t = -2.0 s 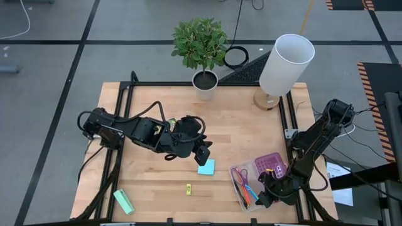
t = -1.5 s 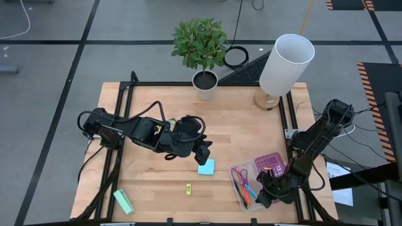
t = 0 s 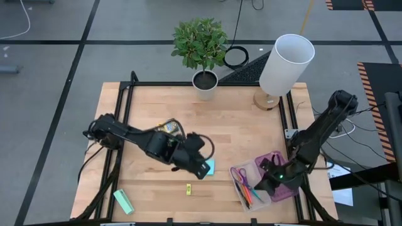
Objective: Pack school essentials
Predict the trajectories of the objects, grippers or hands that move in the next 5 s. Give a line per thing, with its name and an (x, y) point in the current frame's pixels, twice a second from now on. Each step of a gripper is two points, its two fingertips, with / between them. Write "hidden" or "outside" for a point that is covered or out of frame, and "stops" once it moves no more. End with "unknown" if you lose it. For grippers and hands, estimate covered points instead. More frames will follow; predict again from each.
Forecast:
robot's left gripper: (200, 153)/(205, 159) (176, 165)/(183, 170) (170, 153)/(175, 158) (152, 134)/(160, 145) (156, 121)/(161, 135) (156, 120)/(162, 133) (158, 122)/(165, 135) (161, 122)/(167, 135) (166, 120)/(172, 133) (167, 122)/(174, 135) (169, 124)/(174, 134)
robot's right gripper: (255, 188)/(255, 188) (249, 165)/(249, 165) (245, 155)/(245, 155) (244, 151)/(244, 151) stops

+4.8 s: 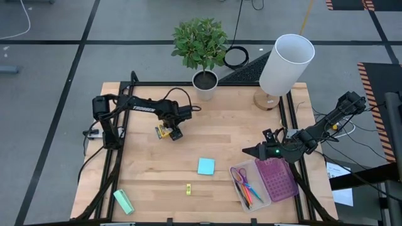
yellow crayon box: (166, 129) (166, 129) (166, 129) (167, 131) (164, 138) (175, 143) (190, 146) (200, 148) (205, 148) (209, 146) (212, 145)
robot's left gripper: (169, 124)/(174, 134) (169, 124)/(174, 134) (169, 124)/(173, 134) (169, 124)/(174, 134) (168, 130)/(172, 140) (178, 135)/(179, 148) (197, 137)/(198, 151) (205, 138)/(206, 153) (209, 139)/(210, 153) (214, 138)/(216, 152) (219, 138)/(219, 153)
robot's right gripper: (243, 150)/(243, 150) (243, 150)/(243, 150) (243, 150)/(243, 150) (243, 150)/(243, 150) (243, 150)/(243, 150) (235, 150)/(235, 150) (219, 151)/(221, 155) (217, 144)/(218, 148) (215, 141)/(216, 145) stops

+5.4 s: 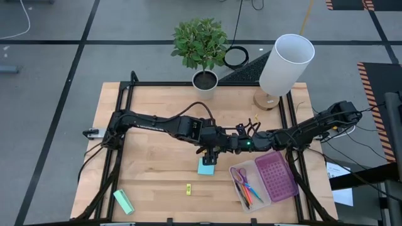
yellow crayon box: (212, 145) (212, 145) (212, 145) (212, 145) (212, 146) (217, 156) (221, 166) (237, 176) (251, 180) stops
robot's left gripper: (219, 138)/(219, 153) (219, 138)/(219, 153) (219, 138)/(219, 153) (218, 138)/(218, 153) (216, 138)/(217, 156) (211, 134)/(212, 154) (192, 128)/(199, 146) (187, 137)/(195, 155) (185, 145)/(195, 162) (189, 142)/(200, 159) (191, 138)/(201, 155)
robot's right gripper: (215, 142)/(216, 144) (215, 143)/(216, 144) (215, 143)/(216, 144) (215, 143)/(216, 144) (215, 143)/(216, 144) (215, 145)/(216, 146) (220, 159)/(221, 159) (242, 174)/(241, 173) (255, 177)/(254, 176) (253, 179)/(252, 178) (250, 176)/(249, 175)

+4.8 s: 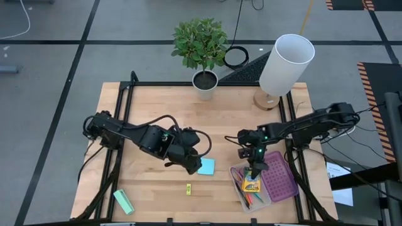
robot's left gripper: (191, 140)/(201, 156) (192, 138)/(201, 155) (193, 138)/(202, 156) (193, 137)/(203, 155) (192, 142)/(201, 158) (184, 173)/(194, 187) (179, 176)/(192, 187) (203, 163)/(205, 181) (210, 162)/(209, 178) (212, 169)/(212, 180) (211, 168)/(211, 177)
robot's right gripper: (251, 178)/(250, 177) (252, 176)/(251, 174) (249, 174)/(247, 168) (245, 162)/(245, 154) (242, 156)/(243, 152) (242, 180)/(242, 174) (242, 178)/(244, 172) (239, 170)/(241, 165) (240, 158)/(243, 153) stops

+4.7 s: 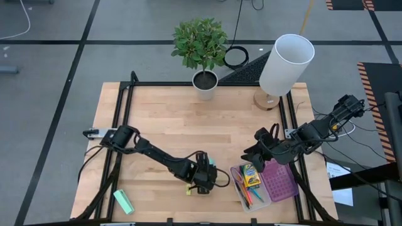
blue sticky note pad: (206, 166) (207, 167) (207, 168) (209, 168) (211, 170) (212, 173) (213, 174) (213, 173) (214, 173) (215, 174) (220, 172)
robot's left gripper: (211, 167)/(211, 178) (211, 171)/(211, 178) (212, 172)/(212, 176) (214, 176)/(214, 176) (215, 178)/(215, 178) (216, 178)/(216, 178) (217, 176)/(217, 176) (217, 176)/(217, 176) (217, 176)/(217, 176) (217, 176)/(217, 176) (211, 170)/(211, 176)
robot's right gripper: (241, 156)/(244, 152) (242, 157)/(244, 152) (242, 158)/(245, 153) (242, 158)/(245, 153) (242, 158)/(245, 153) (234, 167)/(234, 160) (229, 172)/(228, 162) (219, 178)/(217, 170) (218, 176)/(217, 170) (217, 174)/(217, 173) (217, 174)/(217, 174)

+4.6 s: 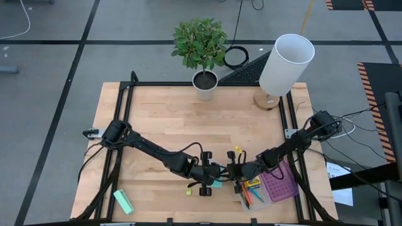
blue sticky note pad: (215, 174) (221, 172) (227, 170) (233, 168) (247, 176) (261, 189) (265, 192) (261, 192) (259, 193) (258, 195) (256, 196)
robot's left gripper: (218, 175)/(218, 176) (206, 168)/(207, 176) (185, 164)/(189, 173) (187, 167)/(191, 173) (188, 169)/(193, 174) (187, 172)/(192, 177) (194, 175)/(199, 180) stops
robot's right gripper: (217, 174)/(217, 174) (218, 173)/(218, 173) (233, 165)/(233, 164) (247, 159)/(247, 159) (265, 168)/(265, 167) (278, 182)/(278, 182) (281, 186)/(281, 186) (275, 187)/(275, 187) (270, 190)/(270, 190) (264, 195)/(264, 194) (265, 198)/(264, 197)

